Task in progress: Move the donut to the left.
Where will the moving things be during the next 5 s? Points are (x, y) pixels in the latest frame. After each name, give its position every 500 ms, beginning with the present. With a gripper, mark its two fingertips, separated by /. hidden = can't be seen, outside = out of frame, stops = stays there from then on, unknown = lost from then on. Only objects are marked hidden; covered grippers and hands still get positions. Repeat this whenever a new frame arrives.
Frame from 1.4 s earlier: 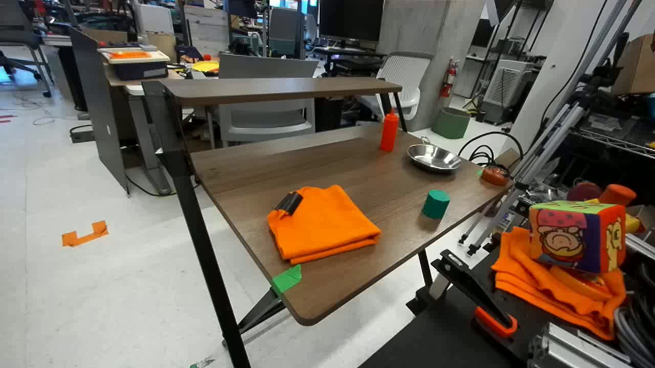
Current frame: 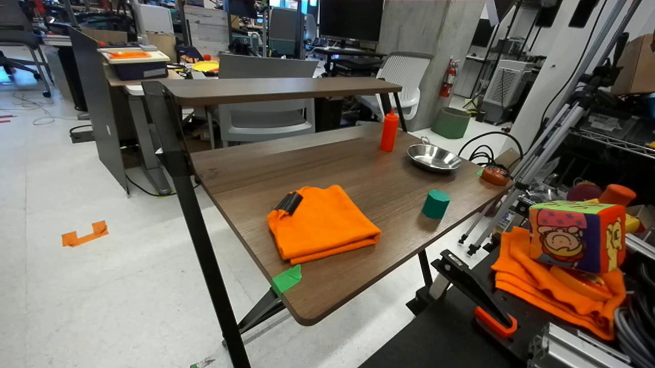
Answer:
brown donut: (494, 177) (494, 177) (494, 177) (494, 177) (495, 176) (494, 166) (473, 143) (431, 116) (405, 118) (394, 144) (382, 171)
black robot gripper: (545, 26)/(576, 27) (522, 100)/(556, 100) (502, 154)/(536, 153) (486, 172)/(518, 170) (480, 177)/(508, 173) (479, 167)/(502, 162) (458, 145)/(481, 140) (416, 117)/(439, 112) (389, 118)/(413, 113) (377, 145)/(401, 140) (364, 172)/(389, 166)

